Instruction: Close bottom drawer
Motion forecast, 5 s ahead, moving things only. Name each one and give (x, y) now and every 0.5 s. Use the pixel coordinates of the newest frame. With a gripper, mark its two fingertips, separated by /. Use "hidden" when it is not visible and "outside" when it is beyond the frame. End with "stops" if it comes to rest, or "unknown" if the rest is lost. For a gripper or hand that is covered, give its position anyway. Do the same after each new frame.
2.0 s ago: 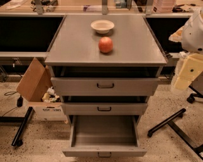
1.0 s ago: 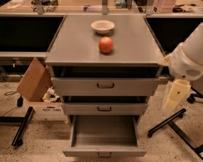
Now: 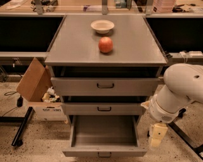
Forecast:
robot gripper with yellow fingers: (141, 104)/(153, 148) (135, 116)/(148, 153) (130, 128)/(142, 159) (126, 137)/(138, 161) (124, 141)/(137, 161) (124, 147)/(134, 161) (124, 159)/(131, 161) (123, 161)/(127, 161) (122, 161)/(125, 161) stops

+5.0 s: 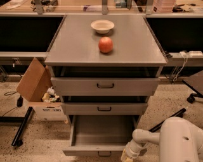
gray bottom drawer with black handle: (104, 135) (104, 133) (104, 129) (104, 129) (104, 128) (104, 126) (105, 124) (104, 124) (104, 124) (104, 122) (104, 120)
robot gripper with yellow fingers: (121, 159)/(125, 161) (120, 152)/(128, 161) (119, 146)/(128, 161) (118, 149)/(123, 159) (119, 151)/(120, 152) (118, 146)/(119, 147) (117, 143)/(118, 144) (117, 142)/(118, 143) (117, 142)/(118, 144) (117, 137)/(119, 147) (118, 133)/(120, 151)

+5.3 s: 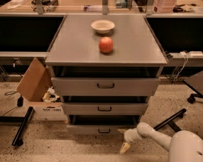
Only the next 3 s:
gray bottom drawer with black handle: (104, 118) (104, 117) (104, 116) (104, 116) (104, 116) (104, 114) (104, 113)
robot gripper with yellow fingers: (118, 129)/(121, 153) (116, 129)/(119, 150) (114, 128)/(115, 146) (114, 128)/(115, 134) (115, 128)/(115, 130) (116, 124)/(117, 138) (117, 123)/(118, 142)

